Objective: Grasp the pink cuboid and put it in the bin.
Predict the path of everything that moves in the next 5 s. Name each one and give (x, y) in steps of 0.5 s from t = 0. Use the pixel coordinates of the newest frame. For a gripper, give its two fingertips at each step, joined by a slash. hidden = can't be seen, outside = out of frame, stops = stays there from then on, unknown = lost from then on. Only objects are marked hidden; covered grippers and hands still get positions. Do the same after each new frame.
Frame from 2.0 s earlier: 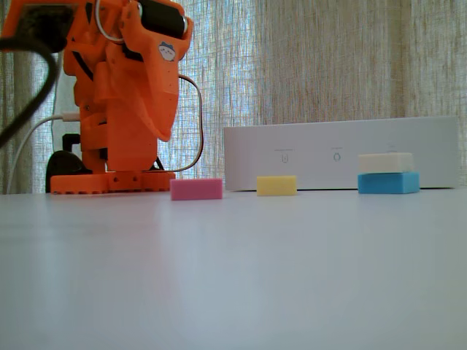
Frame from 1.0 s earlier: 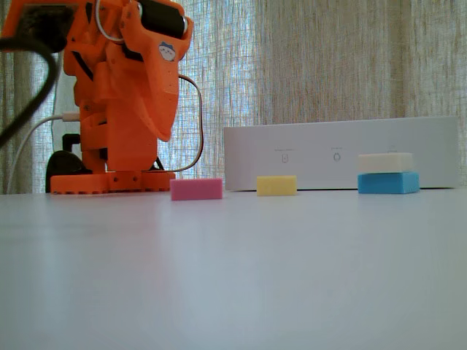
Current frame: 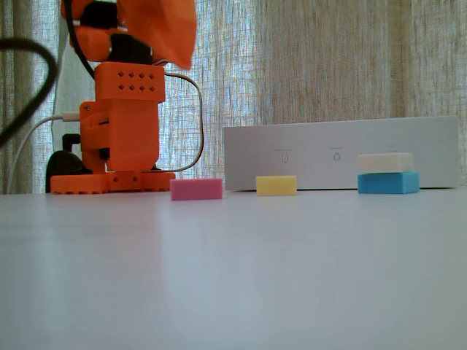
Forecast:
orange gripper: (188, 69)/(183, 67) outside outside (197, 193)/(195, 189) (199, 200)/(196, 195) (188, 199)/(188, 195) outside (326, 123)/(286, 127) (293, 114)/(260, 116) (237, 98)/(217, 99) (182, 82)/(174, 82)

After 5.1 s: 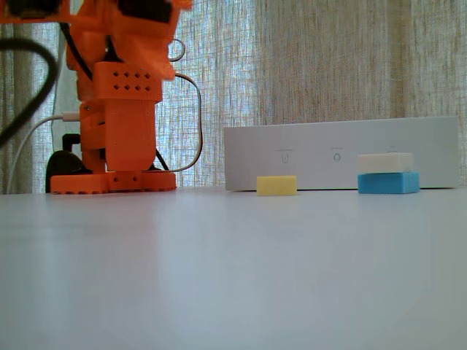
orange gripper: (171, 79)/(166, 78) (168, 99)/(163, 98) (165, 118)/(160, 117) (163, 134)/(158, 133) stops

